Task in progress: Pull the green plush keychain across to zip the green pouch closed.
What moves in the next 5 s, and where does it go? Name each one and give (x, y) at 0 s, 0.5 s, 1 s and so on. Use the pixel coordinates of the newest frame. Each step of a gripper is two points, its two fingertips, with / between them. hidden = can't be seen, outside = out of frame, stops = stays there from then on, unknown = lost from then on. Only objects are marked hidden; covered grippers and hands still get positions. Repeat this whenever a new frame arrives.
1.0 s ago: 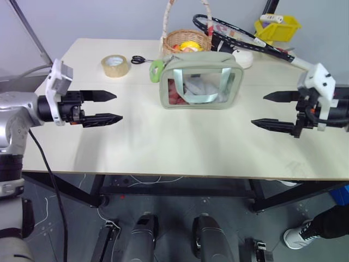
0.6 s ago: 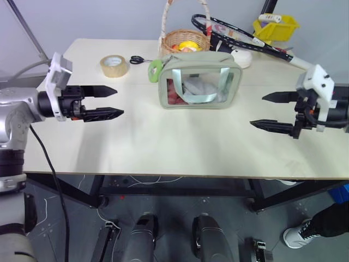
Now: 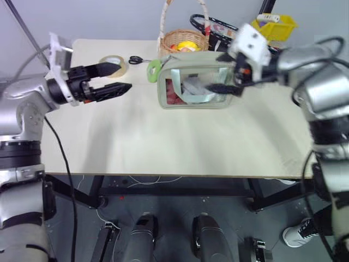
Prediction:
green pouch with clear window: (200, 80) (198, 80) (190, 81) (180, 99) (174, 112) (174, 111) (170, 113) stops
green plush keychain: (156, 71) (153, 70) (145, 64) (128, 86) (118, 100) (120, 98) (118, 103) (117, 102) (117, 101) (118, 100) (128, 97)
left gripper: (122, 67)/(133, 85) (125, 60)/(136, 80) (117, 50)/(129, 68) (116, 52)/(128, 69) (117, 53)/(128, 71) (118, 56)/(130, 74) (118, 60)/(129, 78) (110, 70)/(121, 85) (102, 80)/(113, 93) (107, 87)/(115, 95) (125, 91)/(128, 94)
right gripper: (215, 59)/(204, 87) (200, 60)/(195, 79) (197, 56)/(193, 68) (188, 76)/(183, 88) (182, 90)/(176, 103) (181, 90)/(176, 104) (182, 98)/(173, 118) (193, 101)/(185, 116) (203, 105)/(197, 115) (208, 106)/(203, 114) (209, 106)/(204, 114)

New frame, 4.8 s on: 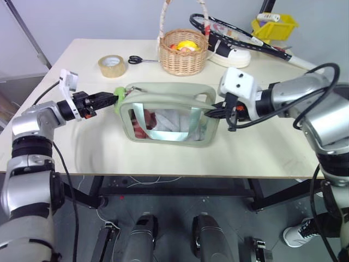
green plush keychain: (119, 100) (140, 92) (157, 85) (158, 86) (158, 86) (159, 85) (159, 83) (179, 88) (224, 111) (235, 123) (225, 127)
left gripper: (116, 95)/(119, 98) (139, 85)/(142, 89) (153, 74)/(157, 81) (123, 74)/(131, 90) (129, 95)/(134, 103) (132, 102)/(135, 107) (132, 102)/(136, 107) (132, 102)/(136, 107) (133, 103)/(137, 108) (131, 103)/(135, 108) (128, 101)/(134, 115)
right gripper: (209, 106)/(204, 114) (209, 106)/(204, 113) (209, 105)/(204, 113) (210, 106)/(204, 114) (210, 106)/(205, 113) (191, 84)/(184, 105) (168, 76)/(161, 93) (180, 87)/(176, 94) (223, 109)/(220, 114) (240, 115)/(233, 124) (241, 103)/(229, 122)

